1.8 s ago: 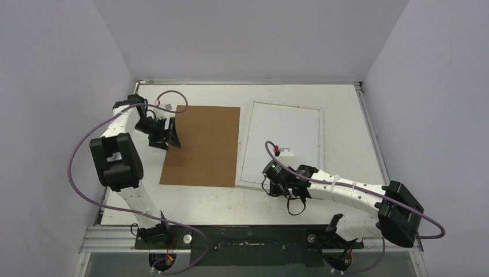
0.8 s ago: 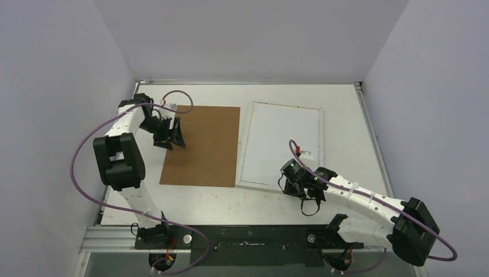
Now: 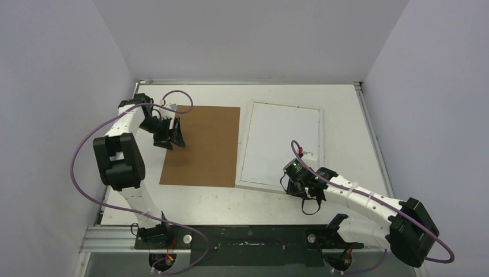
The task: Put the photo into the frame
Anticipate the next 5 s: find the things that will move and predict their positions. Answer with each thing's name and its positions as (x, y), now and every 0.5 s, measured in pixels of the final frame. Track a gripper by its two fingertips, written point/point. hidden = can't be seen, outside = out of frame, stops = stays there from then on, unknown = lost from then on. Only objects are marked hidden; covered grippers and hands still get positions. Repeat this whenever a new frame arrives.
robot's left gripper: (174, 148)/(185, 146) (174, 148)/(185, 146) (174, 148)/(185, 146) (174, 147)/(185, 145) (163, 143)/(177, 140) (159, 146)/(167, 144) (165, 148)/(169, 147) (167, 147)/(171, 146) stops
robot's right gripper: (290, 190)/(296, 192) (292, 187)/(298, 188) (293, 185)/(299, 186) (282, 170)/(299, 173) (238, 154)/(256, 153) (209, 150)/(229, 148) (218, 145)/(239, 145) (221, 142)/(241, 143) (221, 141)/(240, 144) stops

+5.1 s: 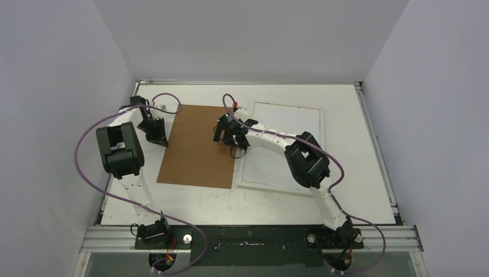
brown backing board: (201, 145) (203, 144) (211, 145) (213, 144) (217, 145) (221, 145) (222, 144) (221, 142) (219, 136) (232, 127) (285, 117)
robot's left gripper: (168, 145)/(169, 145) (171, 143)/(172, 143) (180, 141)/(180, 141) (182, 140)/(182, 140) (186, 141)/(187, 141) (188, 142)/(189, 142) (190, 142)/(190, 142) (190, 142)/(190, 142) (190, 143)/(191, 143) (178, 141)/(187, 139) (204, 137)/(213, 137)
robot's right gripper: (217, 140)/(236, 145) (217, 137)/(236, 143) (224, 147)/(244, 153) (227, 141)/(246, 148) (233, 144)/(252, 152) (237, 144)/(255, 152) (238, 145)/(256, 154) (233, 129)/(249, 139) (231, 132)/(233, 133) (246, 112)/(247, 113) (318, 99)/(319, 100)

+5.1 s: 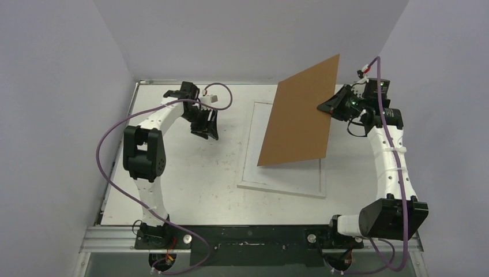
brown backing board: (300, 114) (294, 123) (289, 128) (287, 127) (284, 128) (283, 130) (282, 131) (282, 133) (283, 135) stops
robot's right gripper: (318, 107)/(319, 108) (312, 116)/(313, 117) (309, 119)/(310, 120) (307, 121)/(308, 122) (304, 121)/(305, 122) (302, 123)/(303, 124) (301, 125)/(302, 126) (301, 125)/(302, 126) (300, 132)/(308, 137) (297, 133)/(311, 139) (295, 137)/(315, 142)

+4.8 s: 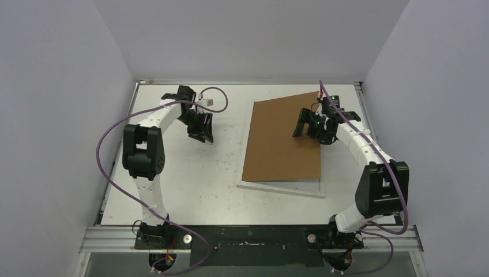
robot's left gripper: (206, 141)/(213, 141) (206, 142)/(213, 142) (206, 142)/(213, 142) (207, 142)/(213, 142) (207, 143)/(213, 142) (215, 154)/(223, 154) (226, 161)/(233, 163) (222, 167)/(230, 170) (221, 173)/(229, 177) stops
robot's right gripper: (294, 136)/(314, 142) (297, 136)/(317, 140) (299, 136)/(320, 139) (299, 133)/(321, 136) (300, 122)/(321, 127) (307, 103)/(326, 110) (298, 103)/(316, 110) (292, 99)/(311, 106) (290, 100)/(308, 106) (289, 100)/(306, 106) (286, 101)/(304, 107)

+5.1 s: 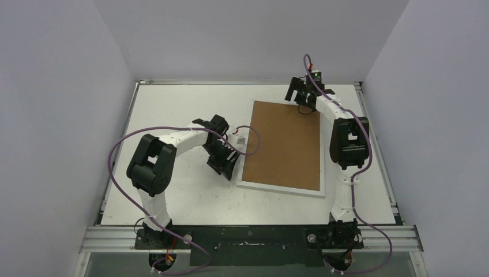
brown backing board: (283, 144) (283, 144) (283, 144) (283, 146) (282, 148) (282, 149) (282, 149) (275, 156) stops
white picture frame: (283, 147) (283, 147) (283, 147) (282, 149) (282, 150) (281, 152) (281, 152) (274, 157) stops
robot's left gripper: (222, 174)/(230, 179) (221, 174)/(230, 180) (221, 179)/(231, 186) (222, 180)/(232, 187) (220, 175)/(230, 182) (220, 178)/(228, 188) (216, 170)/(225, 182) (207, 162)/(217, 171) (204, 178)/(210, 192) (209, 174)/(217, 189) (212, 176)/(219, 190)
robot's right gripper: (286, 98)/(304, 104) (283, 98)/(301, 104) (283, 99)/(300, 105) (283, 101)/(300, 106) (292, 103)/(309, 108) (307, 98)/(324, 106) (308, 104)/(324, 112) (308, 115)/(324, 123) (310, 116)/(326, 125) stops

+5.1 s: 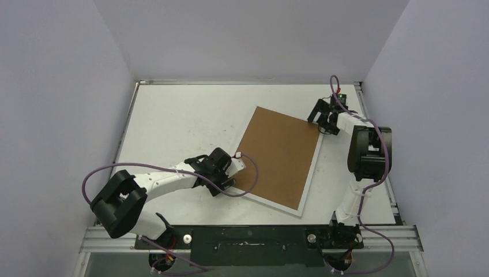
brown backing board: (275, 155) (261, 153) (263, 147) (263, 146) (264, 146) (257, 150) (249, 154) stops
white picture frame: (274, 158) (261, 155) (263, 150) (263, 148) (264, 148) (257, 152) (249, 157) stops
robot's left gripper: (210, 174)/(218, 188) (187, 154)/(199, 165) (183, 131)/(197, 137) (185, 145)/(199, 151) (188, 147)/(201, 153) (184, 140)/(198, 144) (181, 136)/(195, 139) (183, 135)/(196, 138) stops
robot's right gripper: (309, 121)/(326, 130) (302, 144)/(320, 153) (292, 166)/(311, 175) (313, 114)/(330, 125) (305, 127)/(319, 139) (292, 160)/(307, 171) (300, 147)/(316, 158) (292, 124)/(308, 134) (285, 128)/(301, 138) (283, 130)/(300, 140) (282, 128)/(298, 138)

